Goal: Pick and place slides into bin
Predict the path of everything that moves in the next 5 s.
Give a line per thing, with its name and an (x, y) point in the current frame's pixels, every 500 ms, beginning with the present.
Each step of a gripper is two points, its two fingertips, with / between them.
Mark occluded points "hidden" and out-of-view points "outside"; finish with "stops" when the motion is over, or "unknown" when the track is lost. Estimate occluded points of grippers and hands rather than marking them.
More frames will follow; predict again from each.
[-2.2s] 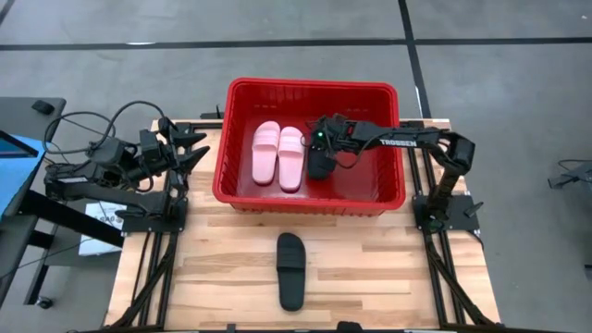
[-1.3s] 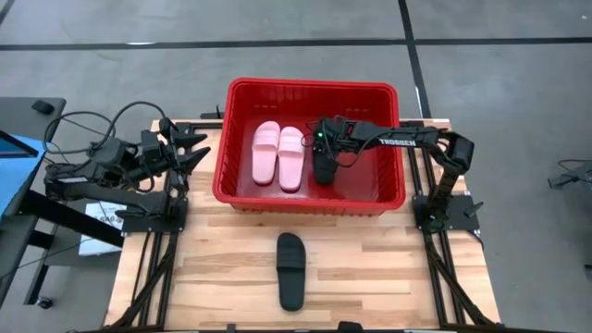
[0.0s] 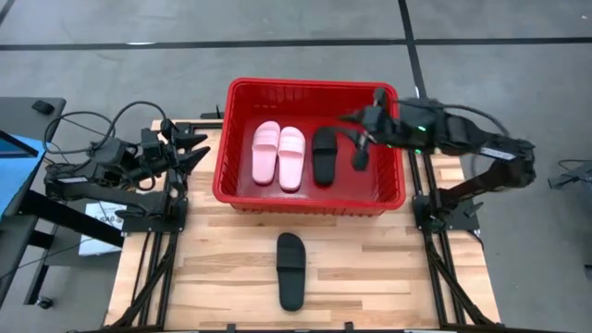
black slide sandal: (291, 271) (291, 271) (291, 271) (291, 271) (291, 271) (290, 272) (290, 271) (290, 270) (292, 266) (303, 280) (320, 284)
robot's left gripper: (209, 136)/(211, 147) (210, 139)/(213, 149) (211, 139)/(213, 149) (211, 139)/(213, 149) (212, 141)/(214, 151) (213, 142)/(215, 152) (213, 144)/(215, 153) stops
robot's right gripper: (331, 125)/(334, 118) (336, 220)/(334, 212) (324, 266)/(325, 259) (316, 285)/(317, 279) (304, 282)/(308, 269) (298, 278)/(302, 263) (296, 273)/(300, 259) (296, 267)/(301, 253) (297, 254)/(298, 253) (306, 268)/(306, 267) (316, 268)/(316, 268)

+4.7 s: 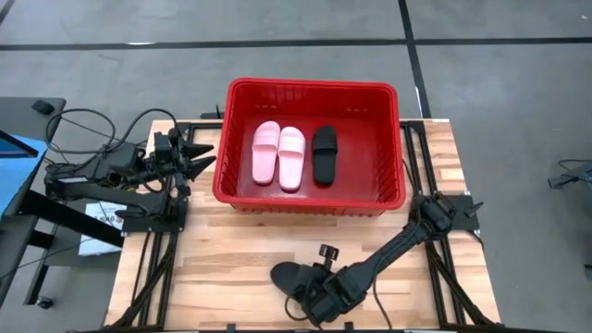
black slide sandal: (308, 288) (327, 281) (330, 220) (333, 158) (337, 112) (348, 129) (359, 145) (356, 143) (355, 146) stops
robot's left gripper: (215, 147)/(217, 157) (215, 147)/(217, 157) (215, 147)/(217, 157) (215, 147)/(217, 157) (211, 139)/(214, 148) (203, 126)/(207, 136) stops
robot's right gripper: (307, 272)/(307, 272) (324, 260)/(324, 260) (306, 224)/(306, 224) (328, 147)/(328, 147) (347, 99)/(347, 99) (376, 116)/(376, 116) (373, 132)/(373, 132) (368, 136)/(368, 136) (366, 141)/(366, 141) (364, 144)/(364, 144) (363, 144)/(363, 144)

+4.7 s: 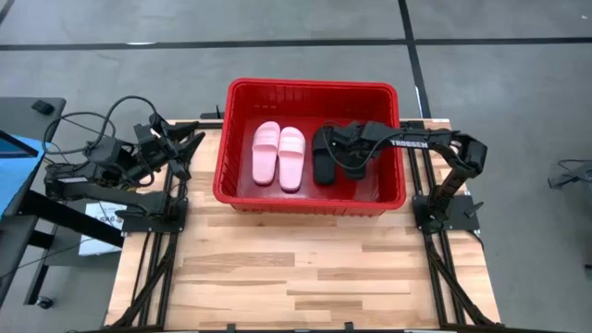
robot's right gripper: (362, 145)/(363, 145) (363, 143)/(363, 143) (362, 139)/(363, 139) (360, 140)/(363, 138) (359, 140)/(363, 137) (358, 139)/(360, 137) (359, 138)/(360, 138) (355, 137)/(355, 137) (355, 136)/(355, 136) (356, 136)/(356, 136) (355, 142)/(357, 138)

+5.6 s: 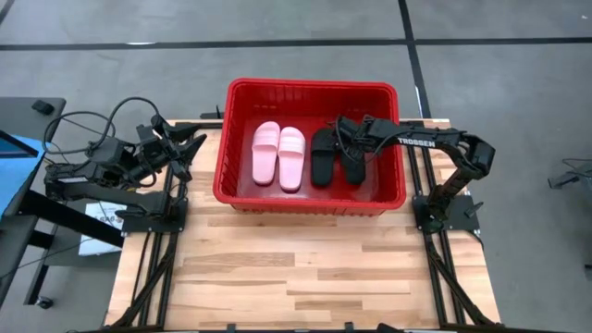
robot's left gripper: (203, 125)/(208, 135) (203, 125)/(208, 135) (202, 124)/(207, 134) (171, 100)/(177, 109) (145, 103)/(149, 111) (172, 147)/(170, 158) (193, 176)/(187, 186) (203, 208)/(194, 218) (210, 222)/(205, 233) (206, 231)/(200, 242) (206, 241)/(199, 252)
robot's right gripper: (353, 147)/(356, 140) (353, 149)/(358, 138) (347, 139)/(352, 128) (355, 96)/(363, 85) (409, 127)/(407, 114) (427, 200)/(414, 184) (450, 237)/(433, 225) (461, 258)/(443, 248) (450, 245)/(434, 236) (433, 267)/(419, 258) (423, 270)/(410, 261)

